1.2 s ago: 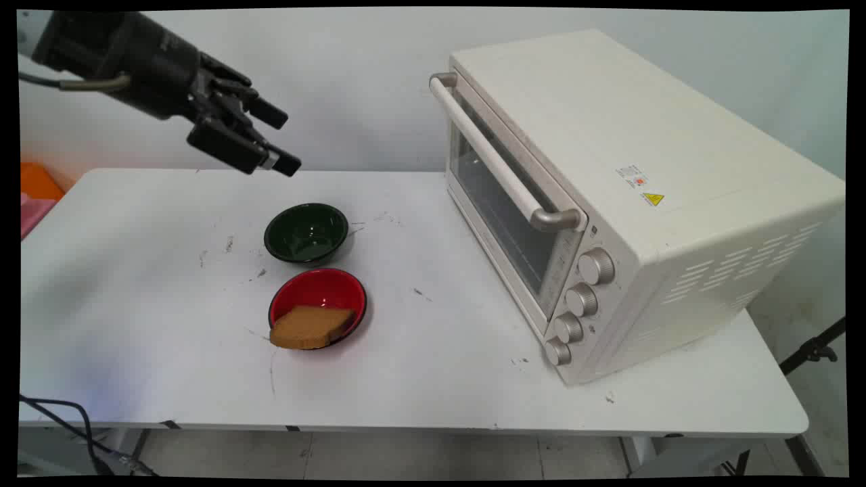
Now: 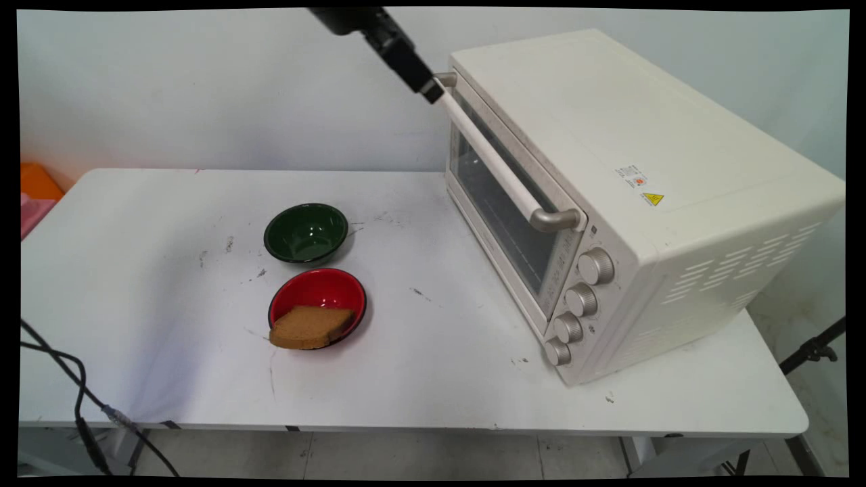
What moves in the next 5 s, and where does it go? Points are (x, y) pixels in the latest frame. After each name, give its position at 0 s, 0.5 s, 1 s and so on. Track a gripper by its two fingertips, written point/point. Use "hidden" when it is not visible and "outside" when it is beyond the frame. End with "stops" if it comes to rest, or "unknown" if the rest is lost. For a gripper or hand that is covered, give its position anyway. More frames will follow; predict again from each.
glass oven door with handle: (502, 193) (502, 193) (502, 193) (502, 193) (502, 193) (499, 195) (492, 199) (484, 202) (473, 209) (460, 217) (448, 225)
black robot gripper: (436, 97)/(440, 91) (460, 108)/(461, 100) (483, 119)/(481, 109) (499, 129)/(495, 118) (498, 138)/(495, 128) (492, 146)/(490, 137) (475, 155)/(474, 147) (458, 164)/(458, 156) (439, 177)/(440, 171) (419, 195)/(419, 189) (400, 212)/(401, 206)

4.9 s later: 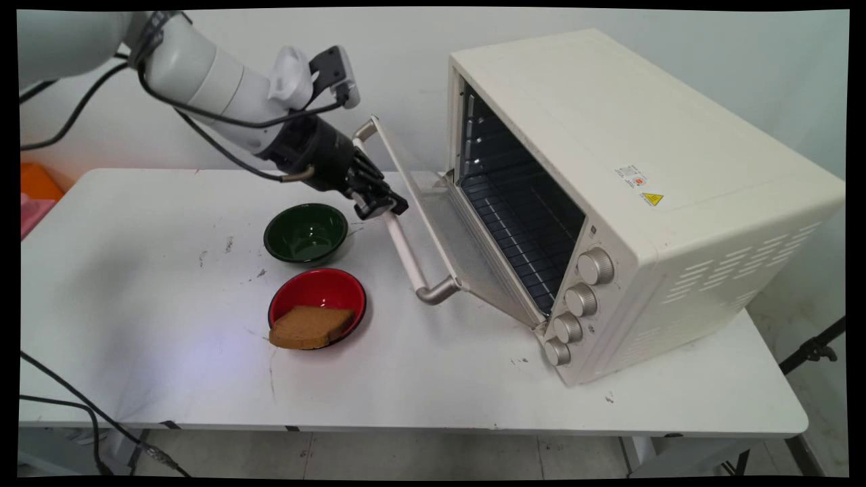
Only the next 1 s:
glass oven door with handle: (449, 225) (441, 232) (434, 240)
black robot gripper: (401, 210)/(402, 204) (393, 226)/(394, 220) (385, 241)/(384, 234)

